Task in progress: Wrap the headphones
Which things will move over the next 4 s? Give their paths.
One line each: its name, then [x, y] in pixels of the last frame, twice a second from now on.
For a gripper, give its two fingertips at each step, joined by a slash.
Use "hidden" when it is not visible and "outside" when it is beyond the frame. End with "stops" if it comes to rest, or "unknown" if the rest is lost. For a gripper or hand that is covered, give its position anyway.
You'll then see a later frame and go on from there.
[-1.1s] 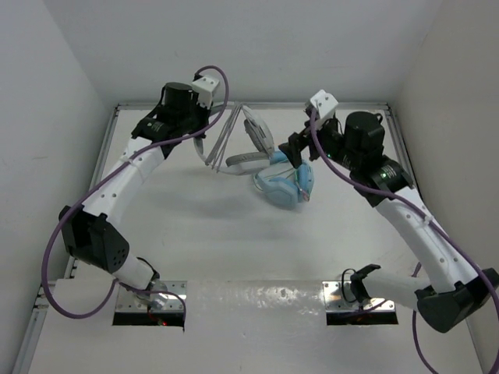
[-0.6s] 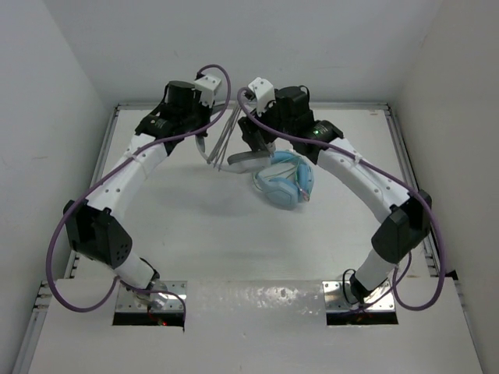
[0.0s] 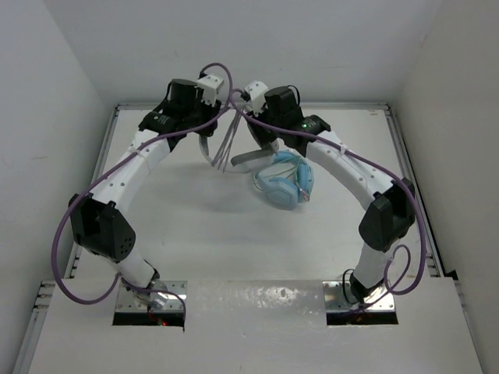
white-grey headphones: [240, 137] [263, 119] [295, 110] [322, 117] [333, 129] [343, 138] stops
robot's left gripper: [208, 120]/[216, 124] [202, 95]/[229, 107] [198, 104]/[224, 116] [198, 105]/[224, 118] [201, 108]/[226, 120] [202, 110]/[226, 122] [204, 112]/[228, 124] [204, 113]/[228, 125] [201, 117]/[224, 130]
robot's right gripper: [258, 131]/[267, 124] [282, 113]/[291, 109] [315, 115]/[324, 115] [339, 128]/[348, 130] [347, 141]/[356, 144] [361, 152]/[369, 156] [361, 152]/[370, 156] [355, 142]/[377, 153] [365, 149]/[388, 163]

